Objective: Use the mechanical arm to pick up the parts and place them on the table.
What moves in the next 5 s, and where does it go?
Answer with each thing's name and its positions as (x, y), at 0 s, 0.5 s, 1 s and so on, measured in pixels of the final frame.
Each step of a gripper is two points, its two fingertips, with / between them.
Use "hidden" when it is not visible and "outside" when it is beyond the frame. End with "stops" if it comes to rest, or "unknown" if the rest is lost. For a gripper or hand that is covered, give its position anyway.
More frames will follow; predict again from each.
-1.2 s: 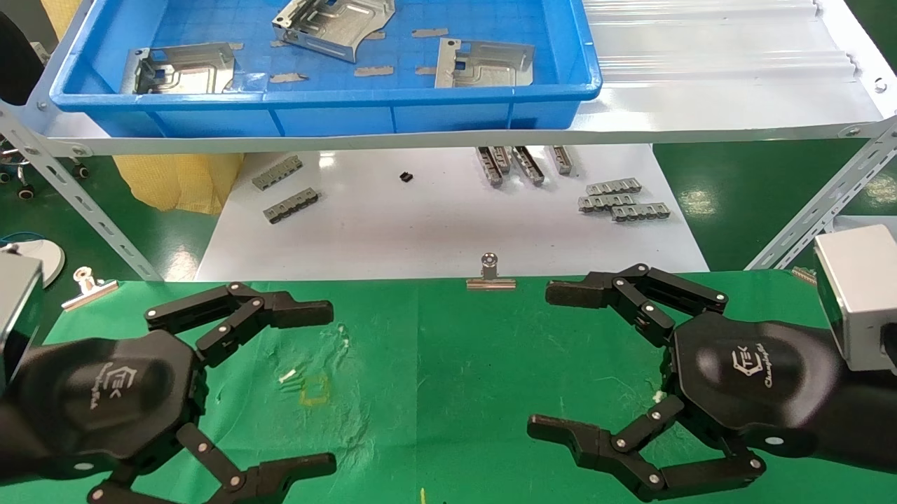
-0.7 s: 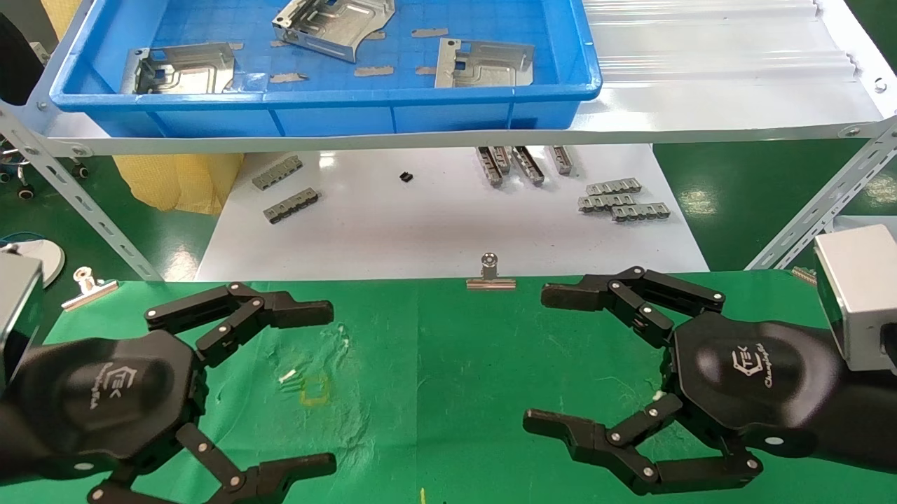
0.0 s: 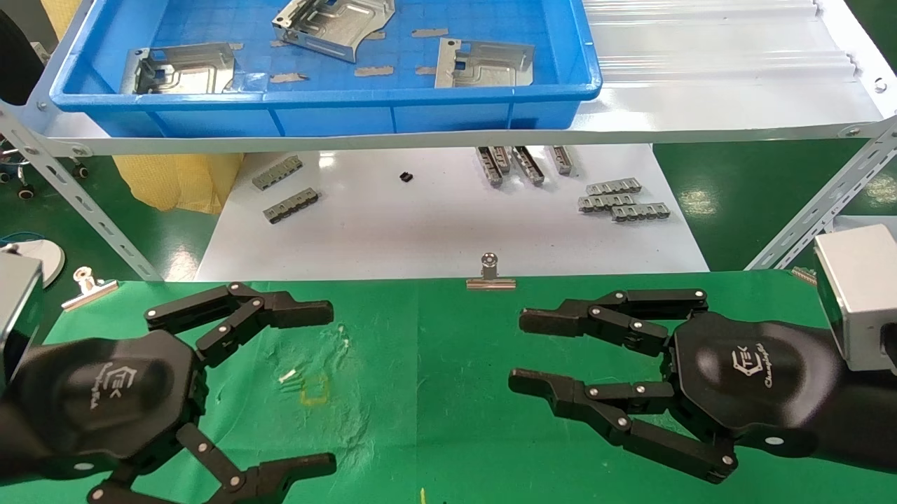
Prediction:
stamped metal bracket plate: (334, 22) (334, 22) (334, 22) (334, 22) (334, 22) (334, 22) (335, 14) (338, 0) (366, 37) (346, 177) (317, 336)
robot's left gripper: (331, 444)/(328, 319) (333, 422)/(328, 298) (358, 99)/(320, 28) outside outside outside outside outside outside (341, 153)/(339, 142) (330, 326)/(331, 317)
robot's right gripper: (519, 386)/(525, 315) (514, 359)/(516, 338) (514, 352)/(515, 345) (514, 352)/(515, 345) (514, 352)/(515, 345) (514, 352)/(515, 345) (514, 352)/(515, 345) (514, 361)/(517, 336) (519, 389)/(526, 314) (532, 417)/(540, 296) (538, 425)/(545, 291)

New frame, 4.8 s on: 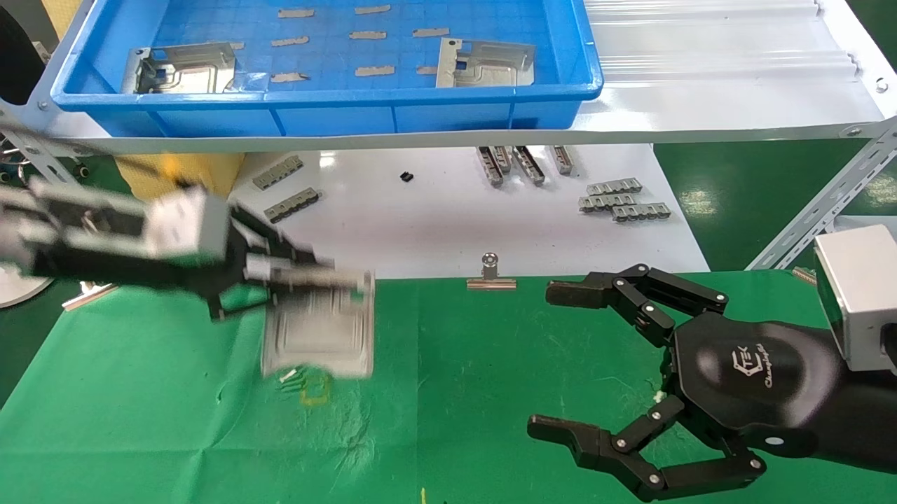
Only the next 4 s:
stamped metal bracket plate: (320, 323) (313, 355) (309, 369) stops
robot's left gripper: (334, 282)/(335, 271) (323, 338)/(325, 329) (330, 334)/(331, 319) (329, 330)/(325, 294) (334, 332)/(324, 274) (337, 327)/(322, 259) (336, 340)/(321, 260) (333, 398)/(324, 292) (331, 462)/(330, 329)

